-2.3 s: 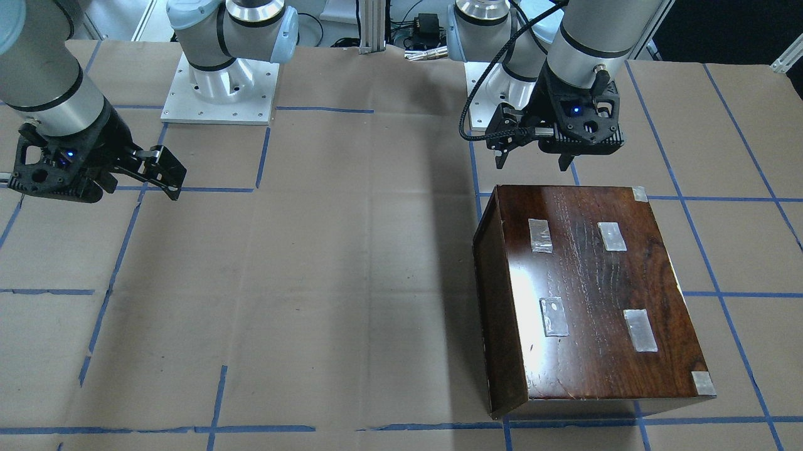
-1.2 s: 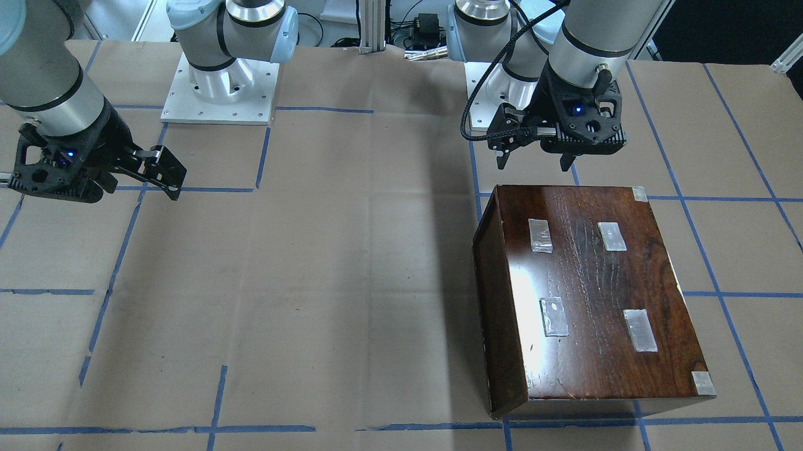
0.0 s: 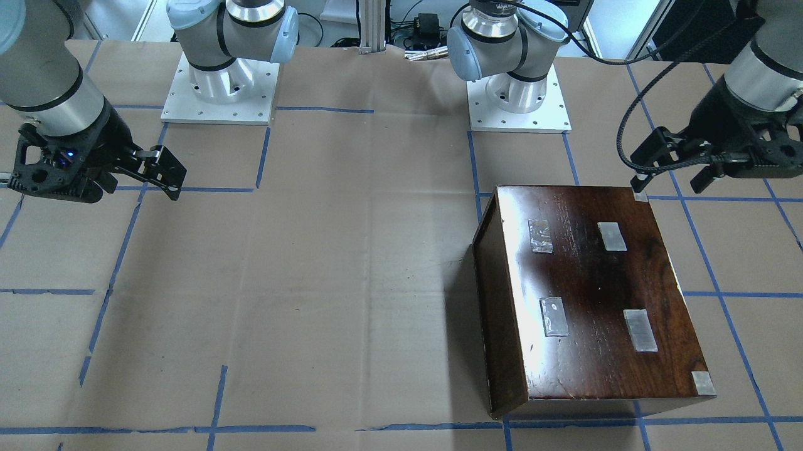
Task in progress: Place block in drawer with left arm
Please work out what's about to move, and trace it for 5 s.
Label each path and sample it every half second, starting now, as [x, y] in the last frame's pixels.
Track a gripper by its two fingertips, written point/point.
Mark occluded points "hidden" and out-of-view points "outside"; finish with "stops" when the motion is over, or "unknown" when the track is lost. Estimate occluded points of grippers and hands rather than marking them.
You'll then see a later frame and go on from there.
robot's left gripper: [689, 189]/[634, 188] [744, 214]/[692, 212] [755, 241]/[715, 235] [729, 267]/[695, 260] [712, 279]/[680, 272] [701, 287]/[670, 280] [695, 291]/[664, 285] [693, 294]/[663, 288] [701, 296]/[669, 290] [718, 295]/[683, 290] [727, 293]/[692, 287]

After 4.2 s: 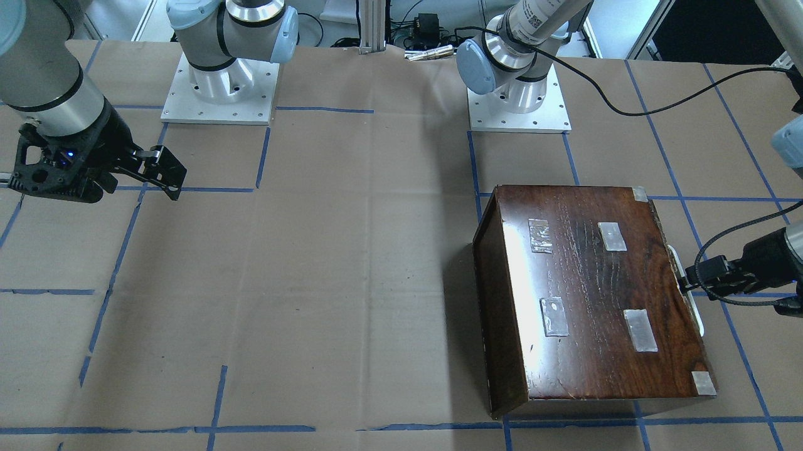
light wooden drawer: [683, 294] [689, 295] [695, 296] [701, 297] [711, 297] [718, 298] stops
robot's left gripper: [706, 296]/[673, 290] [722, 294]/[687, 289] [731, 292]/[695, 286] [744, 290]/[709, 283] [760, 288]/[724, 282] [780, 287]/[742, 281] [802, 281]/[764, 275] outside outside outside outside

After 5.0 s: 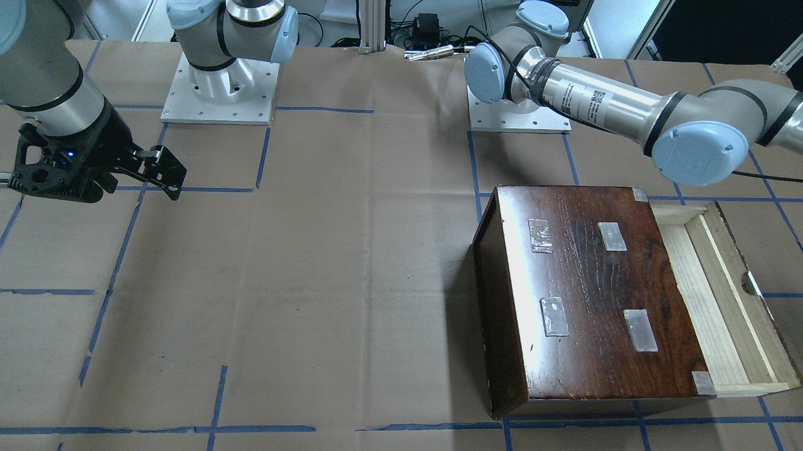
robot's left gripper: outside outside outside outside outside outside outside outside outside outside outside/[800, 271]

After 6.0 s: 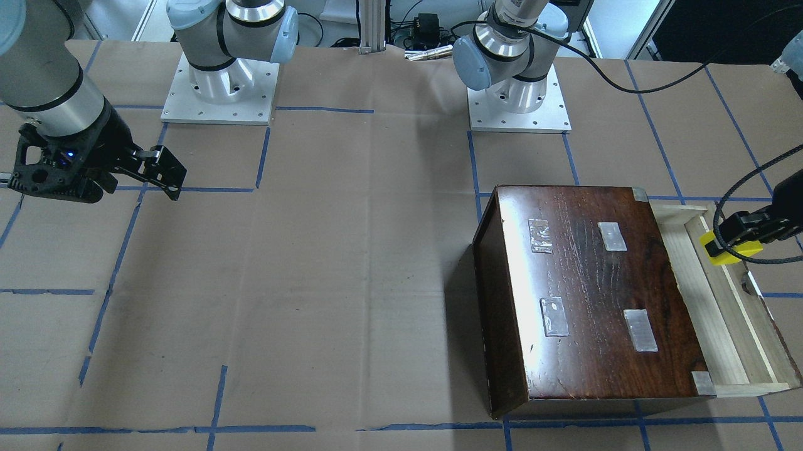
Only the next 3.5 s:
yellow block: [730, 246] [717, 258] [703, 271] [695, 278] stops
robot's left gripper: [735, 250]/[709, 253] [715, 258]/[687, 260] [712, 272]/[683, 274] [739, 271]/[688, 274] [740, 242]/[688, 248] [654, 218]/[602, 228] [577, 189]/[522, 196] [562, 175]/[505, 179]

